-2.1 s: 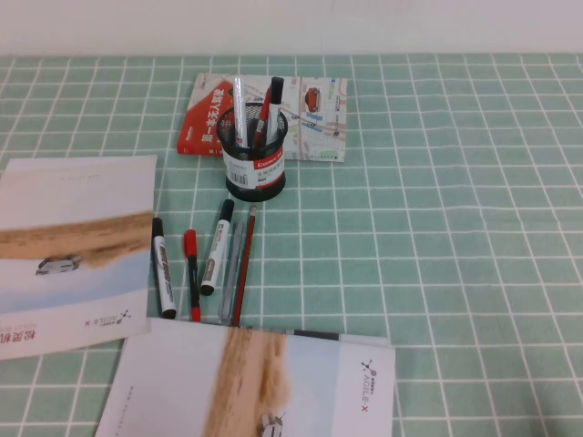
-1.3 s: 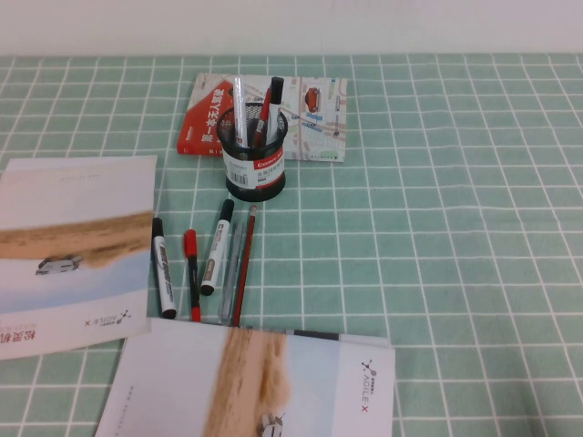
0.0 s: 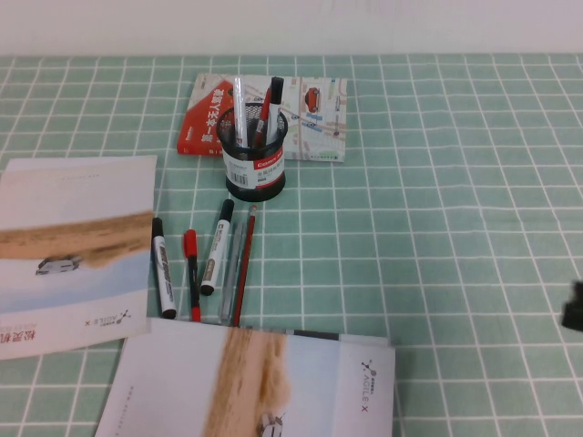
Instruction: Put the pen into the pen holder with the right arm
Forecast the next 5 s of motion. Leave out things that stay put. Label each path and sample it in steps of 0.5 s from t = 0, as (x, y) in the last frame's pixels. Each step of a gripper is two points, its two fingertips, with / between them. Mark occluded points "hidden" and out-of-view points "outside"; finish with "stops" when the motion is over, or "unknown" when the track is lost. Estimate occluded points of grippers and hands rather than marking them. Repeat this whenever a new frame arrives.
red pencil with eraser: (244, 269) (244, 269) (244, 269) (247, 269) (263, 270) (289, 276) (314, 286) (343, 261) stops
robot's right gripper: (571, 313)/(571, 313) (354, 263)/(354, 263) (246, 257)/(260, 255) (242, 257)/(264, 255) (264, 269)/(279, 266) (272, 272)/(277, 271) (314, 289)/(316, 288) (302, 173)/(302, 173) (345, 210)/(348, 209) (328, 246)/(346, 236) (330, 264)/(348, 252)

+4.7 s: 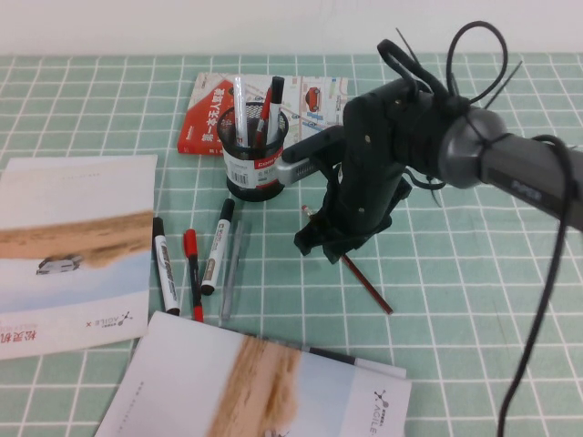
red pencil with eraser: (347, 260) (347, 260) (347, 261) (370, 261) (314, 143) (266, 78) (243, 86) (232, 111) (227, 120) (223, 123) (223, 123)
robot's right gripper: (330, 254)/(349, 243) (332, 266)/(348, 255) (346, 265)/(349, 263) (365, 260)/(367, 258) (312, 149)/(315, 148) (261, 68)/(264, 67) (235, 84)/(238, 83) (228, 113)/(251, 105) (242, 84)/(244, 83) (341, 105)/(341, 105) (455, 273)/(455, 273)

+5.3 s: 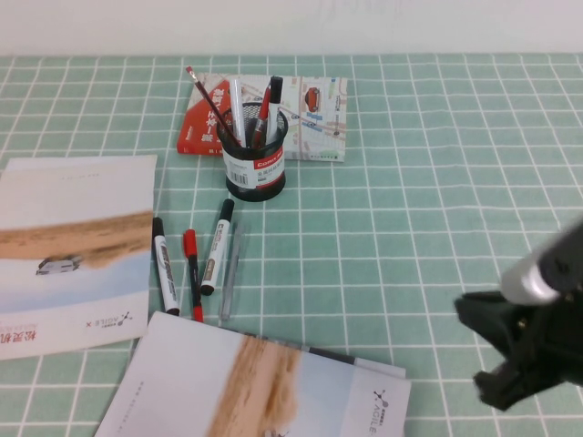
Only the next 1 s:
robot's right gripper: (463, 301)/(463, 301) outside outside

